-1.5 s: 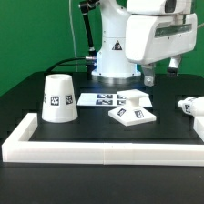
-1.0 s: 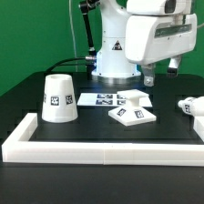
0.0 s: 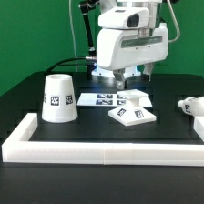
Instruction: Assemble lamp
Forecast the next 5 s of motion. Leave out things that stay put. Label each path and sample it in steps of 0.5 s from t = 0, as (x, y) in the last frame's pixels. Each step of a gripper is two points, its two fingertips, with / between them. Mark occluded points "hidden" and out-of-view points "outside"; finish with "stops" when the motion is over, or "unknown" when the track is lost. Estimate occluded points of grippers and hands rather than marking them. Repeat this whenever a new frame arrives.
white lamp base: (132, 109) (132, 109) (132, 109) (132, 109) (132, 109) (134, 111) (154, 120) (156, 122) (163, 125) (169, 127) (174, 128)
gripper: (124, 88)/(143, 82) (122, 88)/(145, 84) (123, 93)/(146, 88) (121, 100)/(144, 95) (124, 100)/(141, 96) (125, 100)/(144, 97) (144, 109)/(165, 107) (147, 111)/(169, 109) (147, 111)/(169, 109) (154, 113)/(177, 111) (163, 116)/(186, 114)

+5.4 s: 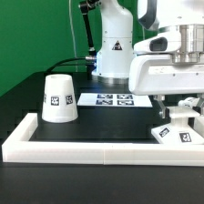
white lamp base: (179, 131) (183, 135) (185, 136) stops
gripper: (168, 117)/(194, 115) (172, 123)/(200, 122) (174, 125)/(202, 123) (170, 123)/outside (168, 91)/(202, 89) (185, 86)/outside (195, 89)/outside outside (200, 93)/outside (197, 96)/outside (193, 98)/outside

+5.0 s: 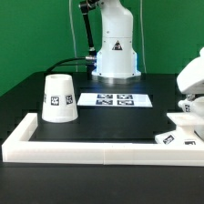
white light bulb: (197, 106) (197, 106) (197, 106) (197, 106) (195, 97) (191, 80) (187, 68) (186, 65) (187, 63) (185, 55) (185, 60)
gripper: (193, 98)/outside (194, 104)/outside (190, 109)/outside (190, 113)/outside (190, 112)/outside (179, 75)/(202, 74) (181, 74)/outside (174, 58)/(201, 57) (177, 61)/outside (172, 50)/(201, 50) (172, 52)/(201, 53)

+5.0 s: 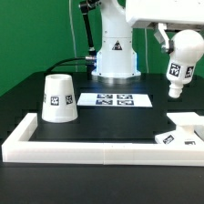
white light bulb: (185, 60) (193, 70) (193, 73) (194, 76) (197, 84) (196, 92) (197, 93) (199, 96) stops
gripper: (172, 52)/(201, 53) (182, 61)/outside (182, 64)/outside (182, 68)/outside (184, 76)/outside (184, 85)/outside (184, 84)/outside (180, 81)/outside (181, 71)/outside (186, 64)/outside (182, 72)/outside

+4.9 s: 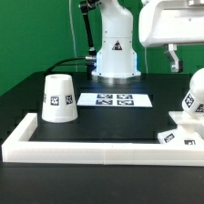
white lamp base: (186, 135) (186, 135) (186, 135) (186, 135) (184, 135) (181, 135) (178, 135) (176, 135) (176, 135) (175, 135) (180, 135)
white light bulb: (200, 96) (200, 96) (200, 96) (200, 96) (197, 96) (193, 95) (188, 95) (187, 94) (185, 93) (184, 93) (186, 93)
gripper: (182, 71)/outside (185, 72)/outside (176, 77)/outside (177, 81)/outside (183, 89)/outside (182, 91)/outside (175, 90)/outside (174, 90)/outside (171, 87)/(202, 83) (170, 87)/(201, 84) (169, 87)/(202, 85)

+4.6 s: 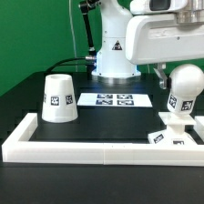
white lamp base: (175, 135) (181, 135) (187, 135) (189, 136) stops
white light bulb: (184, 93) (187, 93) (190, 93) (189, 93) (188, 93) (190, 93) (191, 93) (192, 94) stops
gripper: (170, 87)/(201, 84) (169, 88)/(202, 85) (175, 87)/outside (174, 86)/outside (178, 85)/(201, 89) (189, 84)/(201, 90) (196, 84)/(199, 91) (193, 84)/(199, 92) (181, 86)/outside (175, 88)/outside (174, 89)/outside

